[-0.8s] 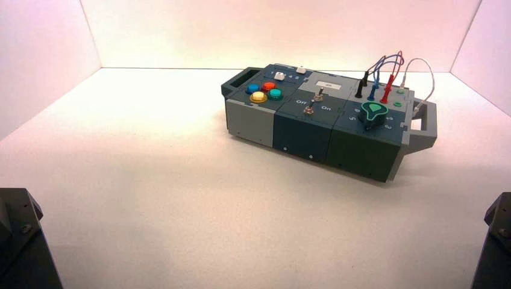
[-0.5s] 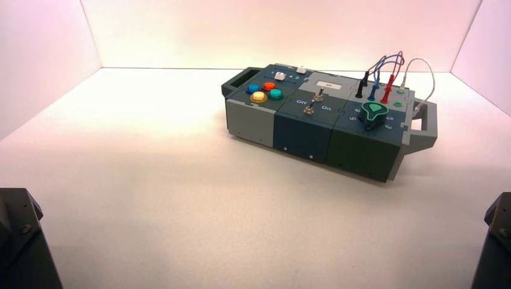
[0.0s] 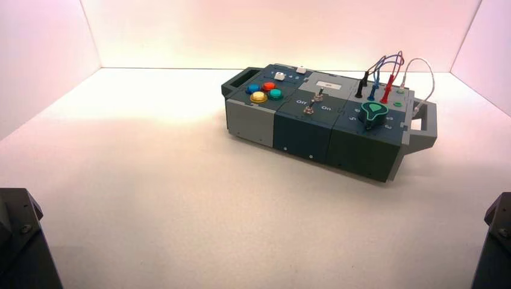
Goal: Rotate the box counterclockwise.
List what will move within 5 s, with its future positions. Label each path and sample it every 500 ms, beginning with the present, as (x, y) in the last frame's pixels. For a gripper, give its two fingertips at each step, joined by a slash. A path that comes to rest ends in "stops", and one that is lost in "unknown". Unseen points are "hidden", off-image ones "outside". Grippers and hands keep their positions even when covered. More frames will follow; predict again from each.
robot's left gripper: outside outside outside (299, 25)/(299, 25) (299, 43)/(299, 43) (299, 56)/(299, 56) (298, 64)/(298, 64) (295, 67)/(295, 67) (289, 66)/(289, 66) stops
robot's right gripper: outside (409, 17)/(410, 17) (397, 60)/(397, 60) (380, 100)/(381, 100) (364, 116)/(364, 117) (344, 135)/(344, 136) (343, 152)/(343, 153) (346, 161)/(346, 161) (344, 163)/(344, 163) (348, 157)/(349, 157) (357, 148)/(357, 148)

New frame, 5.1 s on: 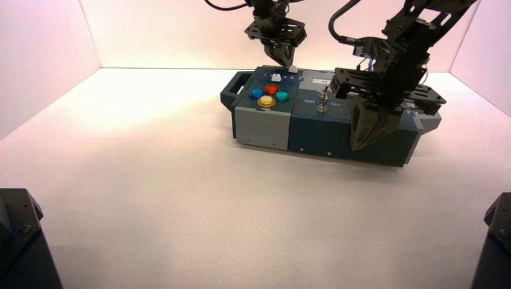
dark control box with buttons and wires: (329, 114) (329, 114) (332, 114) (335, 113) (330, 114) (322, 115) (313, 115) (306, 117) stops
robot's left gripper: (288, 67)/(288, 67) (285, 68)/(285, 68) (282, 70)/(282, 70) (280, 74)/(280, 74) (272, 78)/(272, 78) (267, 80)/(267, 80) (261, 83)/(261, 83) (256, 87)/(256, 87) (267, 75)/(267, 75) (273, 46)/(273, 46) (244, 23)/(244, 23)
robot's right gripper: (357, 147)/(358, 147) (358, 145)/(358, 146) (369, 143)/(370, 143) (387, 140)/(388, 140) (387, 131)/(387, 131) (384, 128)/(384, 128) (384, 132)/(385, 132) (378, 125)/(379, 125) (381, 102)/(382, 102) (384, 69)/(384, 69) (390, 49)/(390, 49)

